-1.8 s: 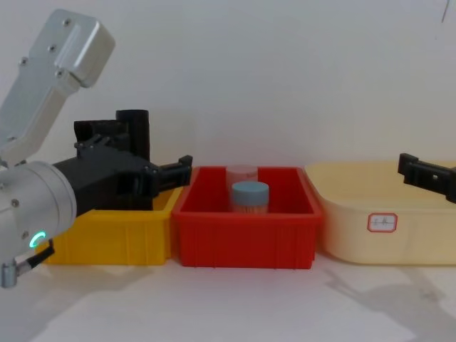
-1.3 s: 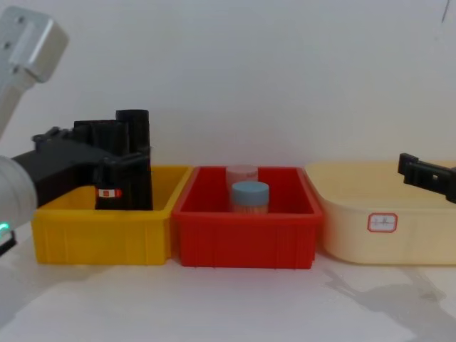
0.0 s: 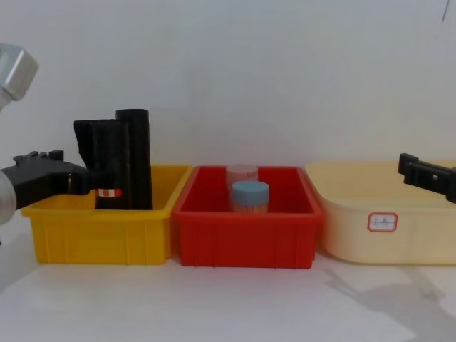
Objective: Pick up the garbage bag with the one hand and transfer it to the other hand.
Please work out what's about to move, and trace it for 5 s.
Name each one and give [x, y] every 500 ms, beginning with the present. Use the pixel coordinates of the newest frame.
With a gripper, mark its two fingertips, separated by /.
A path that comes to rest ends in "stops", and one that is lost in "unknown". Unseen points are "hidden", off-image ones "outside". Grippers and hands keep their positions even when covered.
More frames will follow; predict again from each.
black garbage bag roll: [110, 183] [110, 183] [110, 183] [110, 175] [129, 117] [180, 88] [247, 82] [313, 76] [315, 80] stops
robot's left gripper: [63, 154]/[116, 167] [76, 143]/[126, 156] [90, 142]/[133, 153] [103, 134]/[127, 139] [119, 75]/[141, 78] [169, 20]/[192, 19] [248, 6]/outside [298, 30]/[321, 20] [298, 40]/[320, 29] stops
robot's right gripper: [400, 163]/outside [400, 163]/outside [400, 163]/outside [400, 163]/outside [400, 163]/outside [400, 163]/outside [400, 163]/outside [400, 163]/outside [400, 163]/outside [375, 156]/[435, 136] [331, 142]/[380, 109]

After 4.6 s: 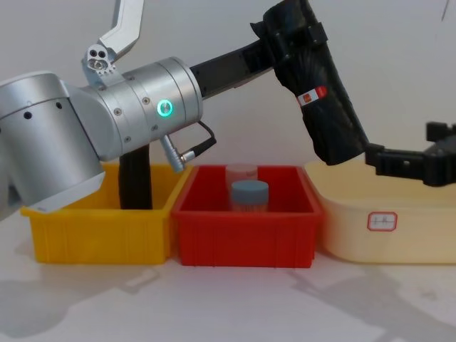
black garbage bag roll: [315, 83] [315, 83] [315, 83] [314, 83] [310, 83] [310, 83] [313, 82] [314, 81] [317, 78] [345, 76] [402, 80]
robot's left gripper: [298, 43]/[319, 31] [298, 43]/[319, 32] [298, 44]/[319, 32] [298, 44]/[319, 32] [298, 43]/[319, 32] [298, 43]/[319, 32] [298, 44]/[319, 32] [297, 43]/[319, 31] [292, 47]/[327, 28] [286, 50]/[333, 24] [286, 50]/[333, 24]
robot's right gripper: [367, 154]/[426, 131] [322, 136]/[369, 101] [300, 120]/[342, 82] [301, 122]/[342, 84] [292, 143]/[328, 104] [290, 143]/[326, 105] [294, 129]/[322, 105] [294, 117]/[315, 100] [296, 108]/[317, 92] [319, 107]/[340, 92] [383, 107]/[405, 92]

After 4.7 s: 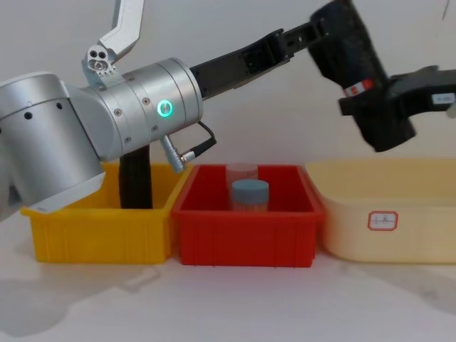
black garbage bag roll: [362, 76] [429, 83] [436, 124] [443, 165] [449, 197] stops
robot's left gripper: [286, 50]/[333, 24] [286, 50]/[333, 24] [286, 50]/[333, 24] [258, 48]/[304, 23] [189, 47]/[235, 26] [104, 51]/[152, 34] [31, 55]/[83, 41] [6, 55]/[59, 42] outside/[52, 42] stops
robot's right gripper: [341, 107]/[362, 91] [413, 110]/[434, 94] outside [452, 123]/outside [390, 111]/[423, 82] [304, 120]/[334, 96] [251, 137]/[280, 115] [238, 142]/[268, 123] [232, 161]/[261, 144] [232, 180]/[260, 160] [235, 188]/[262, 165]

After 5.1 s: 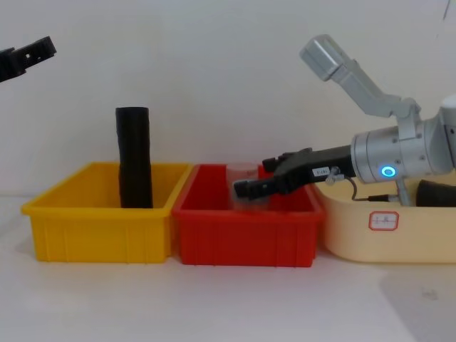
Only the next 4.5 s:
toothpick jar with blue lid: [249, 214] [249, 214] [249, 214] [250, 206] [251, 194] [251, 181] [293, 164] [346, 146] [398, 128] hidden
robot's right gripper: [235, 189]/[262, 166] [237, 197]/[264, 172] [237, 198]/[263, 174] [233, 199]/[259, 176] [236, 197]/[254, 182] [238, 173]/[256, 159] [254, 98]/[277, 88] [308, 72]/[334, 62] [384, 110]/[413, 97] [427, 138]/outside

